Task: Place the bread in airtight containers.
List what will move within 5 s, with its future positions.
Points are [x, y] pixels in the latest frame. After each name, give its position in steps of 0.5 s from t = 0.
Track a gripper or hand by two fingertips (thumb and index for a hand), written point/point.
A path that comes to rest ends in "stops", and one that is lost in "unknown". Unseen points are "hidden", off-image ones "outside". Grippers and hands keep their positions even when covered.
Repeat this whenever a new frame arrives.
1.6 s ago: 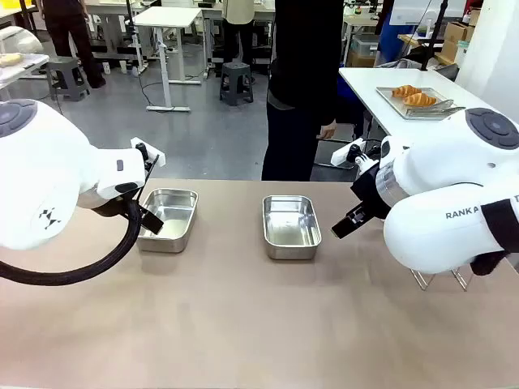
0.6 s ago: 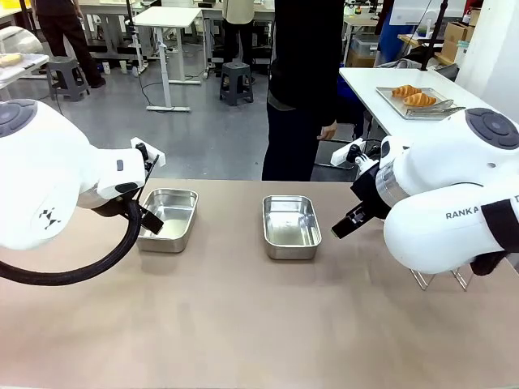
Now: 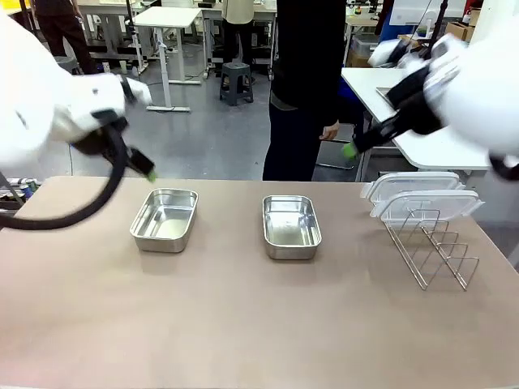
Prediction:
croissant: hidden hidden hidden [420, 100] [420, 100] [420, 100] [420, 100] [420, 100] [401, 93] [362, 81] [309, 75]
croissant: hidden hidden hidden [406, 92] [406, 92] [406, 92] [406, 92] [406, 92] [393, 85] [369, 79] [332, 76]
metal baking tray: [423, 104] [423, 104] [423, 104] [423, 104] [423, 104] [423, 104] [423, 104] [423, 104] [405, 100] [364, 89] [312, 83]
metal tongs: hidden hidden hidden [436, 109] [436, 109] [436, 109] [436, 109] [436, 109] [412, 105] [348, 90] [281, 80]
hand on the left: [336, 135]/[329, 139] [335, 135]/[329, 139] [335, 135]/[329, 139] [335, 135]/[329, 139] [337, 135]/[330, 139] [339, 133]/[332, 138] [367, 105]/[362, 109] [427, 112]/[423, 119] [402, 107]/[397, 116] [332, 89]/[328, 97] [261, 77]/[257, 84]
robot's left gripper: [154, 177]/[124, 163] [38, 132]/[37, 126] outside/[9, 142] [10, 149]/[21, 144] stops
robot's right gripper: [379, 135]/[351, 147] [484, 114]/[476, 123] outside outside outside stops

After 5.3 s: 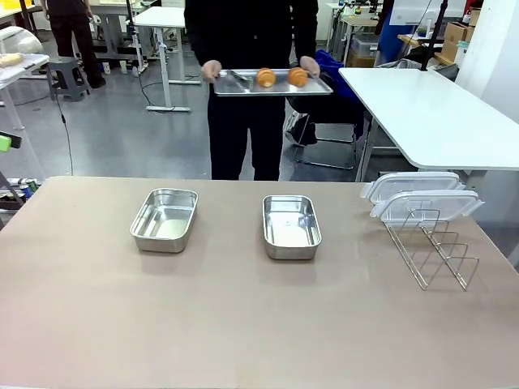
croissant: [266, 78] [237, 78] [231, 88] [224, 98] [223, 110] [229, 113] [241, 108] stops
croissant: [298, 77] [273, 76] [272, 87] [270, 98] [270, 110] [275, 113] [285, 110] [285, 109] stops
metal baking tray: [271, 83] [240, 83] [232, 95] [224, 106] [224, 118] [230, 121] [242, 117] [242, 116] [242, 114] stops
metal tongs: [238, 79] [200, 80] [186, 90] [173, 100] [174, 111] [179, 113] [192, 108] stops
hand on the left: [217, 75]/[212, 82] [184, 75]/[178, 82] [172, 84]/[166, 91] [160, 93]/[153, 100] [157, 102]/[151, 108] [164, 103]/[158, 109] [180, 96]/[174, 102] stops
hand on the right: [312, 72]/[317, 77] [294, 71]/[299, 77] [295, 82]/[301, 88] [297, 93]/[303, 100] [295, 103]/[302, 109] [301, 104]/[308, 111] [312, 103]/[317, 110] [313, 103]/[318, 109] [311, 100]/[317, 107] stops
robot's left gripper: [9, 150]/[20, 145] [9, 150]/[20, 145] [9, 150]/[20, 145] [9, 150]/[20, 145] [9, 150]/[20, 145] [9, 150]/[20, 145] [61, 130]/[59, 130] [120, 125]/[92, 130] [121, 138]/[85, 149] [121, 134]/[84, 145] [148, 172]/[108, 175]
robot's right gripper: outside outside outside outside outside outside [492, 141]/[487, 149] [419, 134]/[386, 140] [386, 158]/[353, 159] [384, 155]/[351, 158] [348, 187]/[310, 189]

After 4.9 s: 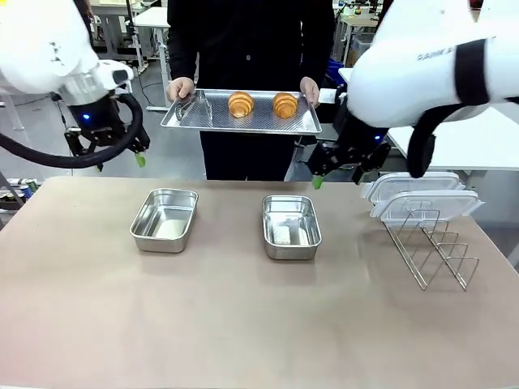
steel container: [165, 220] [165, 220] [165, 220] [165, 220] [164, 219] [161, 219] [161, 203] [162, 168] stops
steel container: [291, 227] [291, 227] [291, 227] [291, 227] [292, 227] [297, 228] [308, 215] [326, 186] [331, 182] stops
croissant: [240, 105] [238, 105] [237, 105] [235, 105] [235, 105] [235, 105] [234, 104] [234, 103] [234, 104] [236, 105] [221, 108]
hand on the left: [181, 95]/[173, 101] [180, 96]/[172, 103] [179, 97]/[170, 102] [178, 97]/[169, 102] [178, 96]/[168, 101] [178, 96]/[168, 101] [178, 95]/[168, 100] [178, 94]/[167, 98] [185, 85]/[172, 95] [200, 93]/[179, 98] [200, 92]/[177, 97]
robot's left gripper: [144, 167]/[104, 171] [153, 188]/[113, 189] [157, 217]/[121, 218] [154, 223]/[133, 223] [149, 222]/[135, 222] [143, 222]/[140, 222] [142, 211]/[139, 211] [143, 168]/[140, 169] [146, 171]/[143, 172] stops
robot's right gripper: [354, 184]/[316, 187] [341, 193]/[303, 195] [331, 222]/[298, 223] [325, 227]/[305, 227] [323, 228]/[309, 229] [318, 228]/[315, 228] [327, 218]/[325, 218] [352, 181]/[349, 180] stops

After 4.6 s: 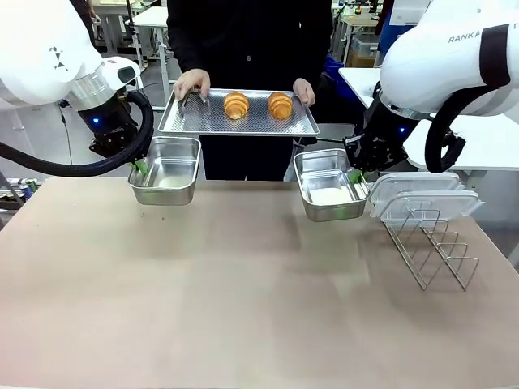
steel container: [165, 171] [165, 171] [165, 171] [165, 171] [165, 171] [165, 172] [161, 183] [155, 210] [157, 226] [159, 234] [159, 234]
croissant: [236, 105] [217, 109] [199, 112] [170, 156] [172, 162] [175, 169] [172, 184] [166, 211] [168, 227] [170, 235] [170, 236]
croissant: [280, 105] [281, 108] [282, 110] [284, 108] [278, 107] [272, 107] [266, 106] [264, 107] [273, 105] [281, 105] [290, 110]
metal baking tray: [239, 112] [241, 115] [242, 119] [245, 118] [238, 116] [232, 113] [226, 112] [224, 114] [230, 112] [238, 112] [243, 112]
metal tongs: [193, 99] [190, 98] [187, 97] [169, 130] [172, 119] [175, 108] [175, 103] [174, 105] [218, 90] [262, 83] [274, 94]
hand on the left: [204, 96]/[180, 99] [199, 91]/[176, 96] [195, 87]/[172, 93] [179, 111]/[155, 118] [184, 105]/[160, 111] [188, 100]/[164, 104] [188, 98]/[164, 102] [183, 100]/[159, 105] [220, 82]/[203, 93] [255, 71]/[245, 87] [265, 80]/[256, 92]
hand on the right: [305, 100]/[311, 105] [306, 101]/[311, 106] [306, 102]/[312, 107] [307, 100]/[313, 105] [302, 100]/[308, 106] [297, 100]/[302, 107] [291, 100]/[297, 107] [289, 101]/[295, 107] [299, 99]/[305, 105] [307, 99]/[312, 105] [308, 99]/[314, 104]
robot's left gripper: [147, 173]/[144, 173] [147, 173]/[144, 173] [147, 173]/[144, 173] [147, 173]/[144, 173] [147, 173]/[144, 173] [147, 173]/[144, 173] [145, 182]/[142, 183] [136, 216]/[134, 216] [142, 231]/[140, 231] [146, 238]/[136, 240] [151, 222]/[122, 226]

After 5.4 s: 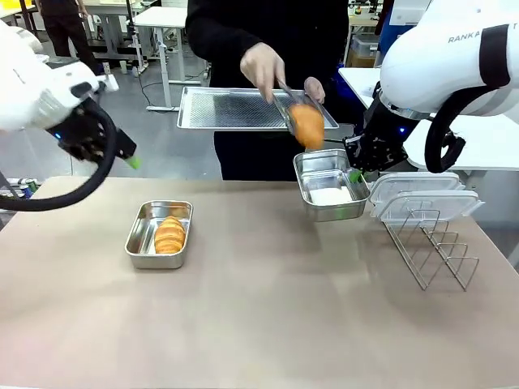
steel container: [331, 185] [331, 185] [331, 185] [330, 185] [327, 189] [317, 201] [307, 217] [307, 223] stops
croissant: [307, 126] [316, 165] [321, 189] [320, 190] [317, 193] [307, 205] [298, 220] [298, 225] stops
metal baking tray: [254, 109] [261, 111] [258, 113] [235, 116] [234, 111] [252, 102] [308, 86] [351, 73] [368, 65] [389, 71] [417, 88]
metal tongs: [290, 105] [281, 102] [236, 95] [183, 110] [183, 105] [201, 95] [273, 83] [328, 78] hidden hidden [431, 95]
hand on the left: [283, 84]/[269, 101] [274, 87]/[259, 102] [237, 87]/[219, 100] [192, 100]/[169, 108] [193, 96]/[168, 103] [197, 89]/[180, 97] [253, 86]/[243, 93] [320, 83]/[311, 87] [361, 71]/[354, 76] [390, 74]/[383, 80] [417, 96]/[413, 103]
hand on the right: [316, 97]/[322, 102] [319, 97]/[324, 102] [315, 98]/[321, 104] [299, 100]/[304, 106] [299, 96]/[305, 102] [308, 87]/[314, 92] [327, 67]/[335, 71] [339, 52]/[348, 55] [342, 47]/[351, 48] [355, 52]/[363, 54] outside
robot's left gripper: [139, 166]/[111, 167] [71, 140]/[65, 133] [47, 151]/[49, 140] stops
robot's right gripper: [355, 183]/[352, 182] [355, 183]/[352, 182] [355, 183]/[352, 182] [355, 183]/[352, 182] [355, 183]/[352, 183] [337, 202]/[335, 202] [326, 222]/[324, 221] [334, 227]/[319, 224] [340, 201]/[320, 196] [374, 127]/[341, 125] [407, 128]/[392, 139]

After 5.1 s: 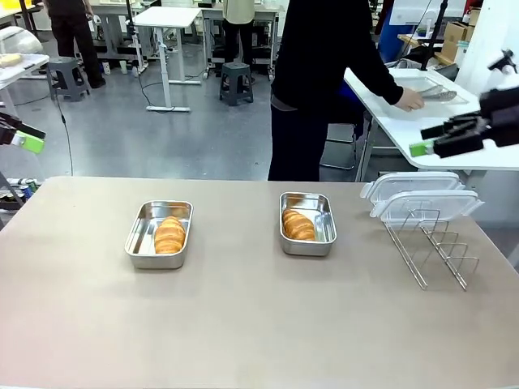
metal baking tray: [423, 92] [420, 101] stops
metal tongs: [431, 95] [430, 106] stops
clear plastic lid: [427, 207] [427, 207] [427, 207] [427, 207] [427, 207] [427, 207] [427, 207] [427, 207] [427, 207] [427, 207] [437, 196]
hand on the left: [423, 100]/[419, 108] [427, 110]/[423, 118] [394, 116]/[390, 123] [361, 121]/[356, 126] [352, 125]/[346, 130] [355, 129]/[348, 134] [345, 139]/[338, 144] [307, 129]/[301, 134] [268, 116]/[264, 121] [240, 119]/[236, 123] [214, 124]/[210, 128]
hand on the right: outside outside outside outside outside outside [345, 114]/[348, 116] [339, 114]/[342, 117] [333, 116]/[336, 120] [317, 121]/[319, 125] [296, 127]/[299, 131]
robot's right gripper: [418, 135]/[407, 149] [429, 140]/[424, 156] [430, 144]/[425, 159] [432, 143]/[427, 158] [431, 145]/[425, 164] [428, 152]/[433, 188] [441, 169]/[450, 204] [433, 179]/[443, 212] [431, 197]/[434, 205] [431, 198]/[434, 205] [437, 193]/[439, 199]

